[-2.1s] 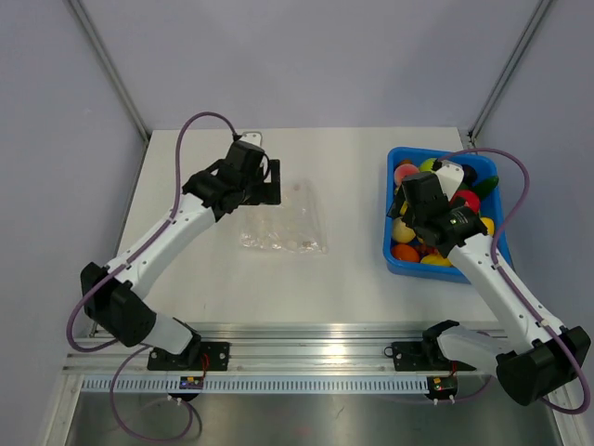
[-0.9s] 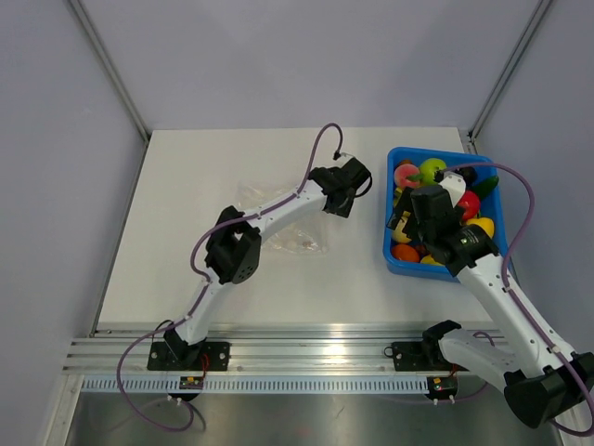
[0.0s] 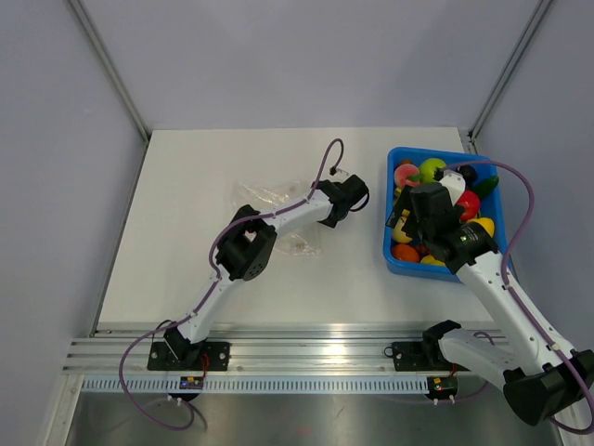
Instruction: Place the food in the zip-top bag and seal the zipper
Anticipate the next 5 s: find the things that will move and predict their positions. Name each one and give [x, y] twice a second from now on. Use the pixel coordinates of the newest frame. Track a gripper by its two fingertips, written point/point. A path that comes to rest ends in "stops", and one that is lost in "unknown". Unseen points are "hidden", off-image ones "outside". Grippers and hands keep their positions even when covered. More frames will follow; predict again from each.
clear zip-top bag: [276, 217] [271, 218] [274, 220] [294, 218] [296, 217] [298, 217] [302, 216] [310, 212] stops
robot's left gripper: [302, 213]/[318, 220] [302, 218]/[302, 218] [307, 211]/[308, 211] [324, 215]/[324, 215] [325, 211]/[325, 211] [324, 210]/[324, 210] [320, 208]/[320, 208] [295, 200]/[296, 200] [296, 205]/[307, 206] [305, 212]/[317, 215] [304, 212]/[319, 216]
robot's right gripper: [394, 216]/[427, 228] [394, 217]/[426, 229] [393, 219]/[425, 231] [348, 203]/[374, 215] [332, 200]/[353, 213] [334, 205]/[352, 217] [332, 216]/[332, 216] [340, 209]/[340, 209] [337, 205]/[337, 205] stops

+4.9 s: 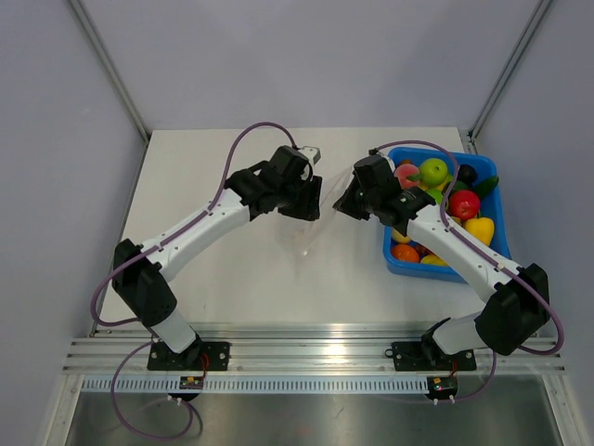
small green watermelon: [433, 203] [433, 203] [433, 203] [433, 203] hidden [433, 203] [433, 204] [431, 207] [424, 214] stops
robot's left gripper: [304, 212]/[319, 216] [311, 214]/[313, 215] [298, 202]/[299, 202] [302, 194]/[302, 194] [307, 206]/[308, 206] [311, 204]/[311, 204] stops
robot's right gripper: [336, 206]/[336, 206] [336, 207]/[336, 207] [351, 217]/[351, 217] [352, 214]/[352, 214] [344, 214]/[366, 220] [406, 187]/[436, 201] [419, 194]/[449, 207] [419, 196]/[448, 208] [418, 197]/[446, 210] [410, 210]/[438, 222] [411, 209]/[439, 222]

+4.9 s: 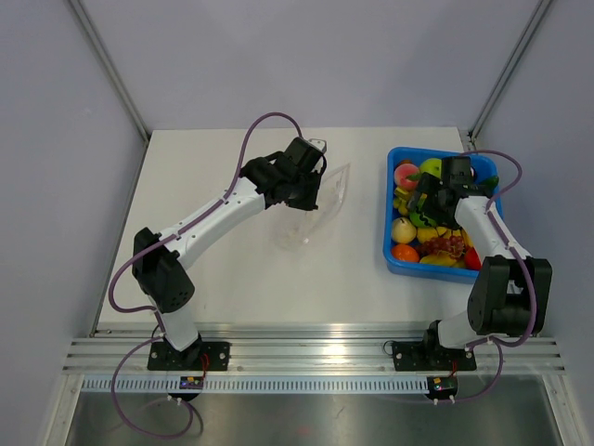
small green watermelon: [423, 214] [423, 215] [410, 193] [343, 190] [341, 200] [317, 212] [307, 215] stops
robot's left gripper: [314, 207]/[314, 207] [316, 208]/[316, 208] [320, 204]/[321, 204] [324, 206]/[325, 206] [329, 206]/[329, 206] stops
robot's right gripper: [411, 210]/[439, 223] [413, 208]/[439, 222] [401, 185]/[428, 198] [332, 184]/[358, 191] [329, 195]/[355, 203] [329, 197]/[357, 206] [383, 191]/[408, 201] [392, 221]/[415, 225] [399, 222]/[416, 224] [403, 220]/[407, 221] [411, 214]/[411, 214]

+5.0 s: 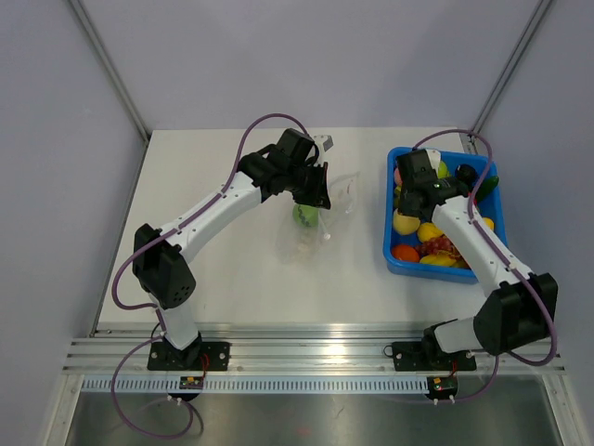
pale yellow pear: [406, 221] [365, 176] [337, 198] [325, 216] [319, 222] [307, 235] [306, 236] [307, 236] [308, 236] [308, 236] [312, 239]
red apple: [462, 203] hidden [462, 203] [462, 203] hidden [459, 205] [458, 205] [454, 204] [426, 194] [358, 199] [336, 213]
robot's right gripper: [412, 211]/[412, 211] [384, 169]/[384, 169] [350, 190]/[350, 190] [345, 193]/[368, 197] [412, 195]/[441, 199] [450, 202]/[483, 214] [445, 200]/[475, 212] [445, 198]/[469, 208] [424, 184]/[450, 195] [344, 191]/[369, 196] [333, 191]/[364, 196]

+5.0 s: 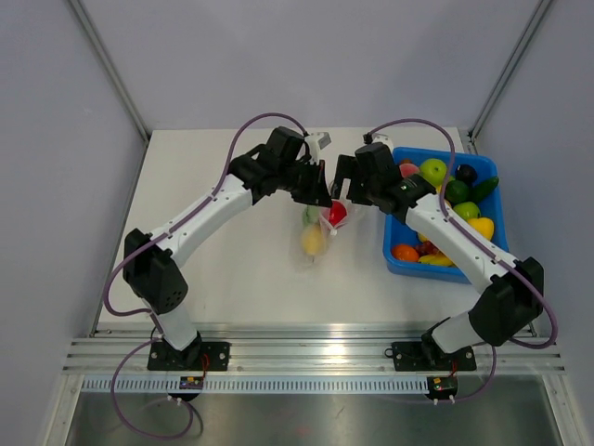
small green watermelon: [316, 215] [321, 215] [331, 212] [333, 214] [324, 213] [317, 214] stops
pale yellow pear: [313, 240] [317, 241] [320, 241] [316, 241] [306, 238] [301, 236] stops
red apple: [335, 214] [339, 215] [341, 216] [335, 221] [328, 223] stops
robot's left gripper: [332, 205]/[333, 205] [334, 203]/[334, 203] [332, 202]/[332, 202] [312, 193]/[312, 193] [325, 196]/[326, 196] [324, 204]/[324, 204] stops
robot's right gripper: [333, 190]/[364, 195] [352, 188]/[380, 194] [367, 210]/[367, 210] [366, 199]/[377, 200] [431, 195]/[459, 206] [466, 231]/[490, 251] [461, 218]/[487, 239] [465, 221]/[481, 234] [467, 208]/[484, 222] [463, 209]/[491, 227] [467, 210]/[490, 223]

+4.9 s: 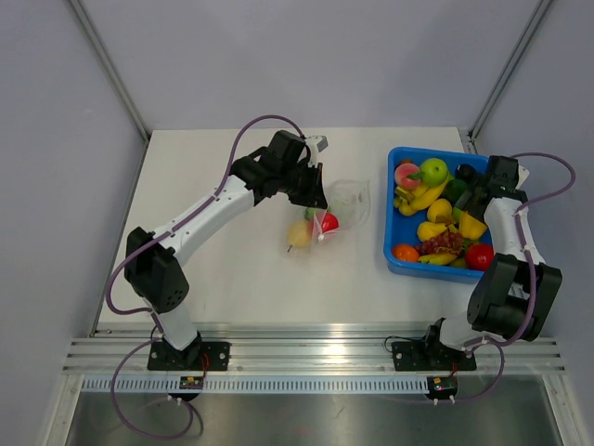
pale yellow pear: [300, 235] [300, 235] [300, 235] [312, 235] [314, 235] [313, 233] [308, 230] [304, 227] stops
red apple: [325, 225] [325, 225] [325, 225] [334, 219] [338, 221] [336, 221] [334, 225] stops
yellow bell pepper: [473, 225] [473, 224] [475, 214] [461, 194] [390, 185] [354, 199] [354, 212] [352, 220] stops
bunch of red grapes: [440, 243] [440, 243] [440, 243] [440, 243] [440, 243] [440, 243] [440, 243] [440, 244] [440, 244] [441, 241] [447, 230]
robot's left gripper: [326, 206]/[327, 206] [326, 206]/[327, 206] [326, 206]/[327, 206] [336, 194]/[337, 194] [341, 197]/[341, 197] [339, 198]/[339, 198] [339, 198]/[339, 198] [336, 206]/[336, 206] [334, 205]/[335, 205] [334, 206]/[334, 206] [337, 200]/[337, 200]
robot's right gripper: [466, 210]/[490, 224] [463, 212]/[488, 227] [468, 205]/[491, 221] [457, 184]/[481, 200] [378, 173]/[401, 182] [345, 187]/[374, 195] [429, 188]/[453, 199] [435, 245]/[456, 260] [438, 241]/[452, 253] [449, 244]/[449, 244] [465, 216]/[465, 216]

